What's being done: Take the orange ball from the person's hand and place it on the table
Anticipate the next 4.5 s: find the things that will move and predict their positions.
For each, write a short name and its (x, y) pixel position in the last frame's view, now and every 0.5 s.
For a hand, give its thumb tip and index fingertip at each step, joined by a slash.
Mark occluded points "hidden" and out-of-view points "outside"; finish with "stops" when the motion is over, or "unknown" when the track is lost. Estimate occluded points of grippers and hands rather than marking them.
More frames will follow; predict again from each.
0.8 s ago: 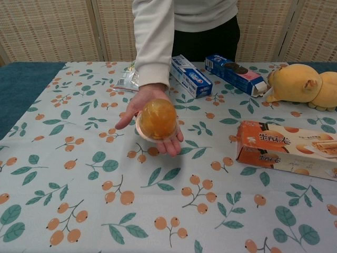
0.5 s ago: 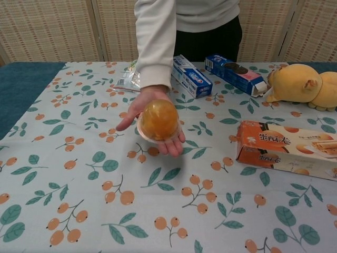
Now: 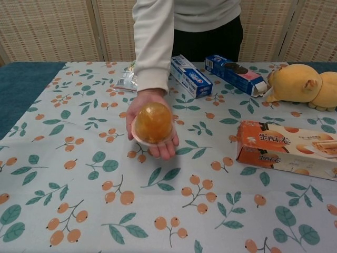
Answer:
orange ball-shaped jelly cup: (153, 124) (153, 123) (151, 122) (151, 123) (139, 111) (109, 107) (71, 123) (63, 147) stops
left hand (robot): outside (79, 113)/(124, 54) (134, 126)/(179, 82) (139, 137)/(171, 112) (134, 124)/(157, 102) (108, 118)/(126, 99) (71, 133)/(88, 115) (64, 157)/(84, 138) (35, 135)/(67, 87) outside
hand (human) on the right: (131, 138)/(156, 156) (131, 127)/(155, 155) (129, 125)/(152, 154) (130, 127)/(153, 155) (133, 128)/(152, 153) (136, 128)/(153, 150) (136, 130)/(153, 149) (136, 130)/(152, 151) (133, 131)/(150, 151) (132, 131)/(148, 152)

